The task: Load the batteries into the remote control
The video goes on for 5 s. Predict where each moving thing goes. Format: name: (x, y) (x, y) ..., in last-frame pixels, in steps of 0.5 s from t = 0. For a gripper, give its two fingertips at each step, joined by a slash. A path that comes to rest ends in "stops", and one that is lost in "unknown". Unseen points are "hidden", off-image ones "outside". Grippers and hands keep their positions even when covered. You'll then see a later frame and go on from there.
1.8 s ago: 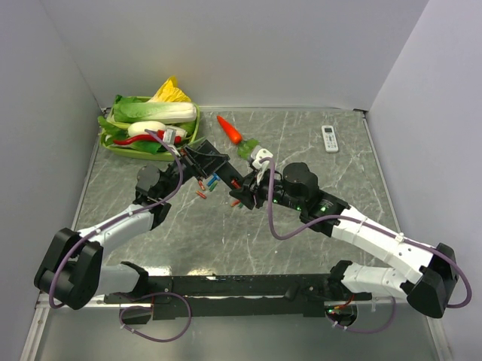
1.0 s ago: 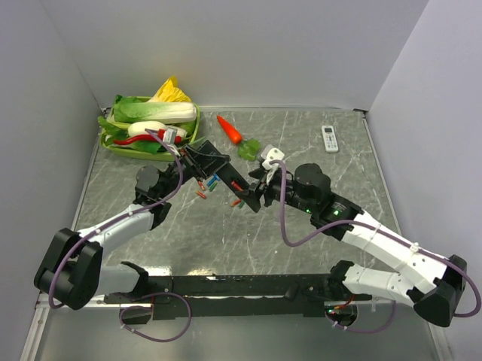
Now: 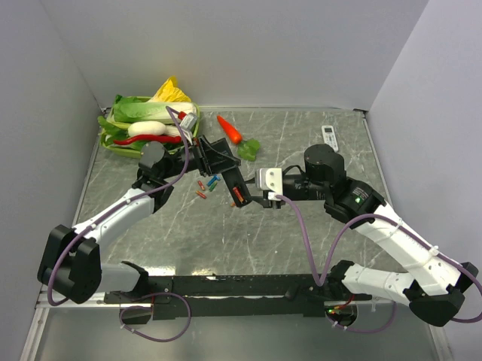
black remote control: (230, 173) (228, 177) (227, 178) (227, 178) (227, 177) (227, 176) (225, 175) (221, 176) (215, 178) stops
red-orange battery: (238, 195) (235, 199) (234, 201) (234, 201) (234, 201) (235, 200) (236, 197) (233, 194) (230, 195) (228, 194) (228, 189)
robot's left gripper: (240, 161)/(240, 162) (238, 166)/(239, 167) (237, 167)/(238, 168) (238, 167)/(238, 168) (238, 166)/(238, 167) (237, 163)/(238, 164) (234, 160)/(235, 161) (227, 164)/(228, 164) (218, 165)/(219, 165) (213, 165)/(214, 164) (213, 162)/(214, 162)
robot's right gripper: (244, 195)/(243, 183) (237, 197)/(236, 186) (232, 200)/(230, 192) (231, 200)/(230, 193) (230, 195)/(230, 194) (231, 193)/(231, 191) (231, 194)/(231, 193) (230, 199)/(231, 188) (231, 186)/(238, 172) (235, 195)/(246, 186) (234, 194)/(243, 189)

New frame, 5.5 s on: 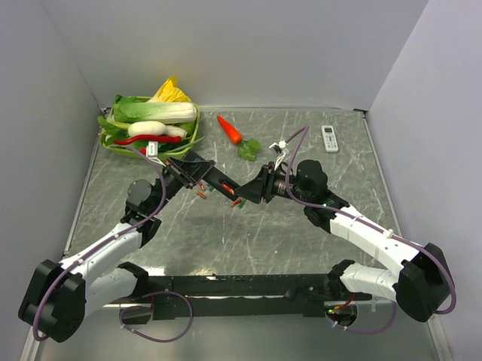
black remote control: (212, 176) (210, 174) (208, 176) (210, 179) (211, 182) (211, 182) (210, 182) (201, 188) (191, 202) (187, 208) (186, 209)
red-orange battery: (227, 189) (226, 188) (224, 189) (224, 194) (225, 197) (226, 198) (225, 198) (216, 202) (207, 214) (203, 220) (201, 222)
robot's left gripper: (213, 161)/(214, 161) (212, 161)/(213, 160) (208, 161)/(209, 161) (208, 167)/(209, 166) (212, 168)/(213, 168) (213, 168)/(214, 168) (213, 168)/(214, 169) (200, 176)/(201, 175) (190, 192)/(192, 191) (188, 198)/(190, 197) (185, 198)/(187, 197)
robot's right gripper: (235, 190)/(239, 188) (233, 189)/(237, 188) (229, 191)/(236, 187) (228, 188)/(241, 179) (222, 191)/(235, 181) (222, 193)/(231, 185) (222, 193)/(229, 186) (225, 187)/(236, 176) (235, 186)/(242, 177) (238, 200)/(243, 191) (237, 205)/(239, 198)

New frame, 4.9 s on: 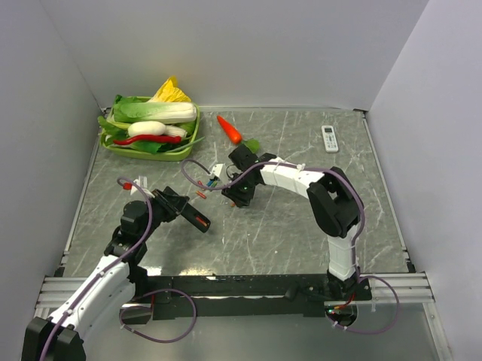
black remote control: (186, 209) (186, 209) (186, 209) (186, 209) (186, 209) (186, 209) (189, 205) (193, 199) (195, 198) stops
red-orange battery: (201, 222) (201, 222) (201, 222) (201, 222) (201, 222) (201, 222) (205, 216) (209, 209) (212, 208) stops
red-orange battery: (235, 202) hidden hidden (233, 199) hidden hidden hidden (228, 187) (222, 194) (216, 203) (216, 205)
robot's left gripper: (185, 198)/(187, 197) (185, 198)/(187, 197) (185, 198)/(187, 197) (185, 198)/(187, 197) (185, 198)/(187, 196) (185, 198)/(187, 196) (186, 193)/(188, 192) (192, 188)/(193, 186) (195, 183)/(196, 182) stops
robot's right gripper: (238, 206)/(240, 199) (234, 207)/(236, 200) (234, 203)/(234, 201) (229, 198)/(232, 195) (229, 199)/(233, 195) (233, 201)/(236, 197) (239, 204)/(239, 204) (235, 190)/(236, 190) (227, 202)/(227, 202) (225, 209)/(225, 209) (222, 211)/(225, 207)

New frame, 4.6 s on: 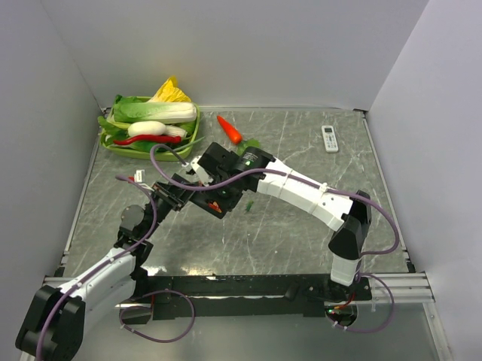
robot's right gripper: (224, 209)/(224, 209) (221, 211)/(225, 207) (214, 206)/(221, 197) (236, 201)/(245, 191) (230, 203)/(231, 201) (226, 204)/(226, 204) (224, 206)/(224, 206) (223, 206)/(223, 206) (223, 206)/(225, 204) (226, 204)/(232, 197) (229, 207)/(238, 203)

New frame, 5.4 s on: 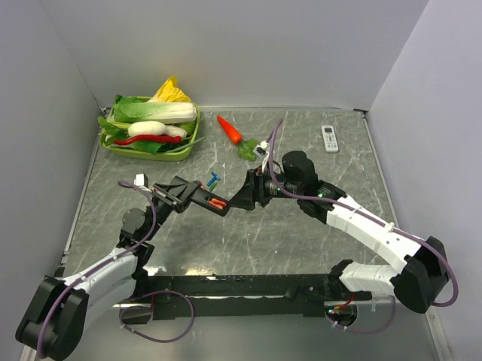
black remote control: (200, 196) (200, 196) (200, 196) (200, 196) (201, 198) (182, 199) (166, 201) (164, 206) (167, 208) (185, 202) (204, 190)
red-orange battery: (215, 205) (215, 205) (215, 205) (215, 205) (217, 208) (198, 208) (183, 212) (182, 216) (185, 219) (202, 214) (220, 201)
red-orange battery: (218, 202) (218, 202) (218, 202) (222, 237) (222, 267) (222, 268) (222, 268) (222, 269) (226, 267) (242, 229) (242, 190)
robot's left gripper: (199, 183)/(198, 181) (199, 183)/(198, 181) (199, 182)/(199, 181) (200, 182)/(199, 181) (200, 185)/(200, 184) (180, 186)/(182, 185) (162, 191)/(164, 189) (160, 194)/(163, 193) (164, 196)/(167, 195) (184, 189)/(186, 188) (204, 177)/(205, 175)
robot's right gripper: (228, 202)/(237, 198) (226, 202)/(232, 199) (226, 202)/(230, 200) (226, 202)/(229, 200) (235, 204)/(242, 200) (231, 238)/(238, 230) (216, 258)/(223, 249) (219, 268)/(226, 262) (223, 265)/(224, 264) (238, 221)/(239, 220) (240, 186)/(241, 185)

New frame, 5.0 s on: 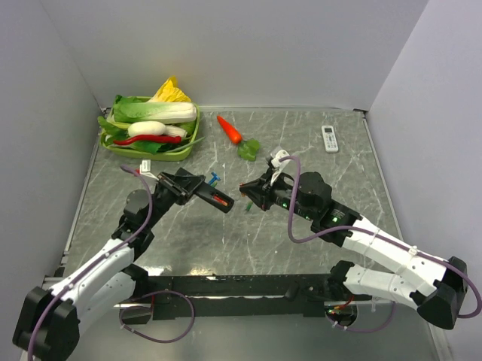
black remote control: (204, 190) (211, 181) (212, 180) (214, 181) (213, 181) (213, 180) (213, 179) (212, 181) (212, 183) (211, 180) (207, 179)
red-orange battery: (220, 201) (225, 193) (225, 193) (224, 196) (223, 196) (223, 196) (223, 194) (223, 195) (222, 196) (221, 191) (218, 190)
red-orange battery: (242, 190) (231, 183) (226, 185) (225, 192) (223, 192) (222, 189) (223, 188) (225, 190) (226, 192) (225, 188) (222, 187)
robot's left gripper: (203, 178)/(204, 176) (213, 169)/(212, 167) (214, 166)/(213, 164) (218, 168)/(218, 166) (217, 168)/(217, 166) (216, 168)/(216, 166) (216, 167)/(216, 165) (214, 169)/(214, 166) (213, 170)/(213, 167) (211, 166)/(210, 164) (205, 166)/(204, 164)
robot's right gripper: (241, 186)/(242, 186) (230, 179)/(231, 178) (226, 186)/(227, 185) (226, 195)/(227, 194) (227, 196)/(227, 194) (222, 189)/(222, 187) (223, 189)/(223, 186) (226, 192)/(226, 183) (228, 196)/(229, 182) (230, 208)/(231, 184) (232, 191)/(242, 166)

